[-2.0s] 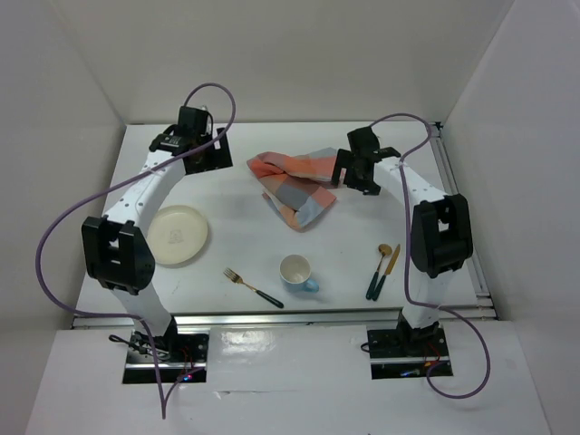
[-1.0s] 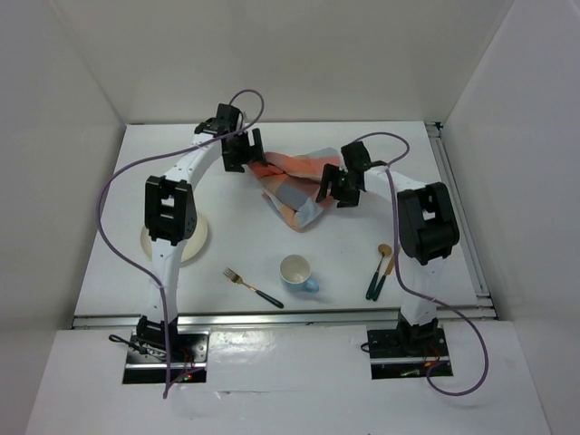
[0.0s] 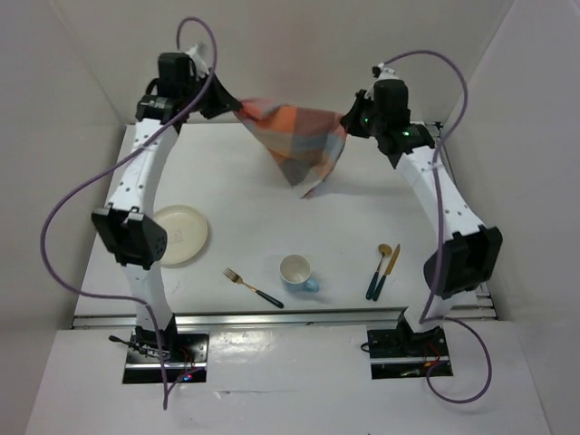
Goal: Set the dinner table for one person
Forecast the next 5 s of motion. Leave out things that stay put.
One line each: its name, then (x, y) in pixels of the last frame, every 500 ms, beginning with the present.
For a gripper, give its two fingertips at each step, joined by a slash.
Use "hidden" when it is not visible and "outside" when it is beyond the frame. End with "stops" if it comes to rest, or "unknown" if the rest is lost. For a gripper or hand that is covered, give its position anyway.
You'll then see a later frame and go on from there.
checkered cloth placemat: (295, 140) (300, 167) (302, 149) (293, 153) (304, 192) (304, 192) (295, 191) (285, 193) (283, 198) stops
robot's left gripper: (240, 106)/(240, 106) (241, 159)/(241, 159) (250, 101)/(250, 101) (228, 167)/(237, 149) (252, 177)/(253, 176) (236, 221)/(247, 217) (239, 222)/(239, 222) (223, 228)/(223, 228) (221, 239)/(221, 239) (217, 243)/(218, 243) (199, 198)/(219, 190)
robot's right gripper: (344, 121)/(344, 121) (360, 154)/(360, 154) (354, 90)/(354, 90) (346, 148)/(358, 148) (363, 184)/(376, 187) (358, 226)/(358, 226) (342, 222)/(342, 222) (332, 223)/(332, 223) (335, 237)/(335, 237) (341, 239)/(341, 239) (310, 208)/(334, 209)

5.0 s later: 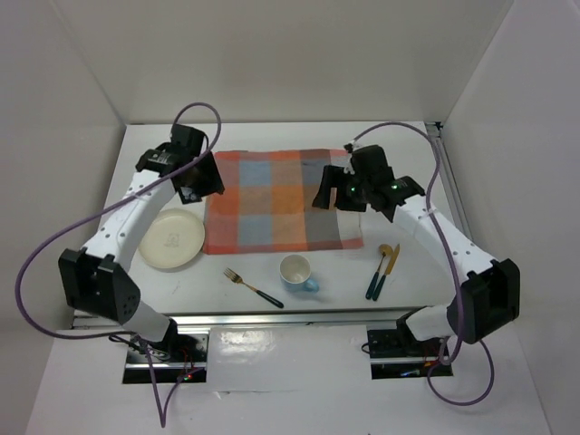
light blue mug: (297, 274) (297, 274) (291, 262) (300, 183) (329, 157) stops
cream plate: (171, 238) (171, 238) (171, 238) (171, 238) (171, 238) (171, 238) (171, 238) (171, 235) (177, 210) (223, 162) (243, 163)
robot's left gripper: (201, 199)/(221, 192) (190, 196)/(211, 187) (191, 199)/(212, 191) (189, 208)/(210, 199) (186, 229)/(206, 220) (170, 244)/(194, 227) (161, 281)/(177, 257) (163, 280)/(172, 261) (152, 233)/(152, 233) (204, 182)/(204, 182) (220, 180)/(220, 180)
robot's right gripper: (314, 204)/(337, 206) (292, 264)/(313, 257) (303, 261)/(303, 261) (315, 161)/(316, 161) (343, 155)/(344, 155) (327, 149)/(348, 154) (322, 133)/(348, 139) (321, 140)/(348, 145) (326, 152)/(355, 157) (323, 208)/(353, 208) (318, 240)/(348, 239)

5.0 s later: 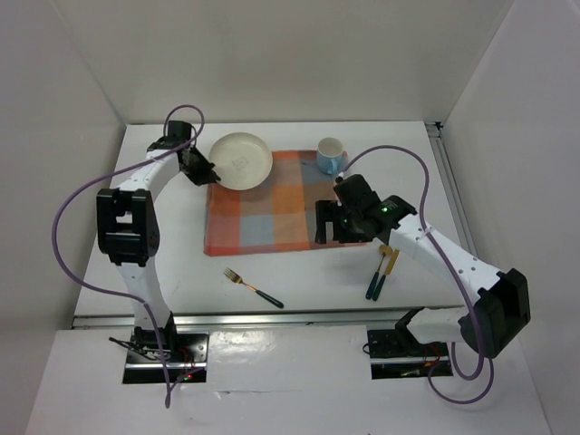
cream plate: (240, 161) (273, 180) (277, 191) stops
gold fork with dark handle: (254, 288) (254, 288) (254, 288) (254, 288) (253, 288) (244, 268) (234, 195) (230, 200) stops
robot's left gripper: (218, 179)/(218, 179) (249, 194)/(249, 194) (245, 204)/(265, 194) (196, 163)/(217, 150) (171, 171)/(192, 156) (161, 160)/(182, 145) (154, 156)/(175, 141) (159, 160)/(180, 146) (163, 170)/(184, 156) (220, 191)/(240, 186) (247, 207)/(268, 205)
robot's right gripper: (318, 240)/(347, 239) (322, 241)/(352, 242) (322, 244)/(352, 244) (270, 293)/(292, 274) (260, 310)/(270, 296) (256, 292)/(257, 291) (233, 209)/(236, 209) (228, 214)/(233, 215) (225, 206)/(238, 208) (338, 224)/(351, 229) (367, 268)/(378, 275)

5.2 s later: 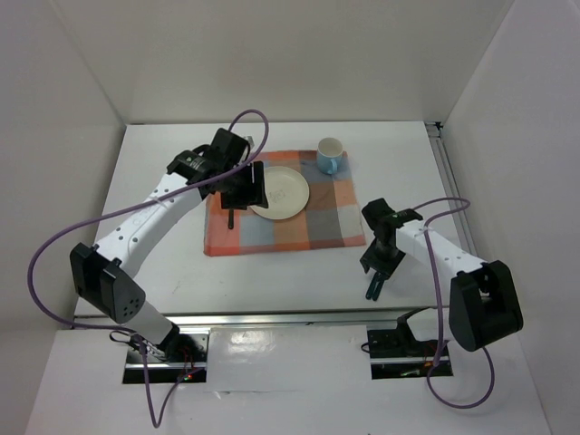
gold spoon with dark handle: (378, 271) (376, 270) (361, 238) (341, 216) (320, 210) stops
gold knife with dark handle: (387, 272) (386, 272) (389, 274) (391, 275) (391, 275) (391, 275) (391, 275) (391, 275) (388, 272) (381, 242) (346, 216)
robot's right gripper: (368, 271)/(379, 279) (365, 280)/(375, 287) (362, 267)/(366, 269) (329, 220)/(333, 220) (316, 222)/(326, 222) (349, 220)/(369, 228) (353, 257)/(369, 274) (364, 277)/(379, 296) (369, 285)/(376, 294) (372, 264)/(376, 267) (345, 237)/(349, 237)

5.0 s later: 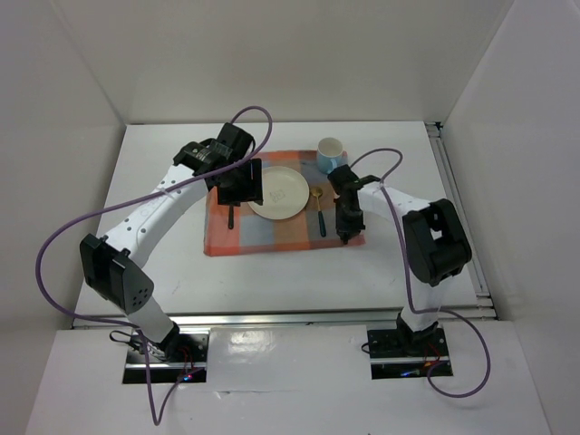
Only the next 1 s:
robot's right gripper: (344, 236)/(348, 237) (337, 230)/(341, 230) (331, 213)/(358, 214)

